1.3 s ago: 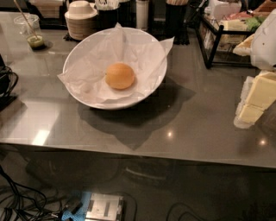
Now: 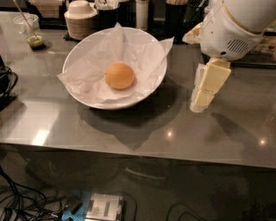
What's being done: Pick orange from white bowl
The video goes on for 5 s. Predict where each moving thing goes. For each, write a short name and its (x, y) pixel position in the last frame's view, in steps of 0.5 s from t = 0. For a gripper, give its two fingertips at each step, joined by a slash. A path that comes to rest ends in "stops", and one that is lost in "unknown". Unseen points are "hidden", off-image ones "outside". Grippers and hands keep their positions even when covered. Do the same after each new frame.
robot gripper: (197, 110)/(184, 40) (165, 105)/(153, 41) (139, 99)/(128, 41) (122, 92)/(111, 36) (117, 81)/(106, 26) (113, 74)/(102, 22) (111, 72)/(103, 28) (114, 74)/(106, 32) (116, 78)/(111, 41) (118, 85)/(115, 49) (122, 92)/(119, 58)

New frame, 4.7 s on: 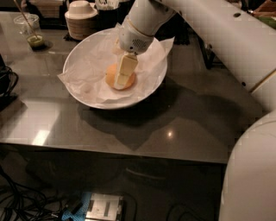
orange: (120, 76) (120, 76) (119, 77) (119, 78) (119, 79) (119, 78) (118, 78) (114, 76) (113, 76) (118, 69) (127, 51)
robot gripper: (119, 87)/(116, 51) (123, 92)/(119, 59) (124, 93)/(120, 63) (124, 94)/(120, 64) (124, 94)/(120, 64) (120, 94)/(117, 65) (117, 94)/(114, 66) (113, 91)/(111, 64) (112, 89)/(110, 63) (117, 86)/(115, 56) (124, 71)/(122, 34)

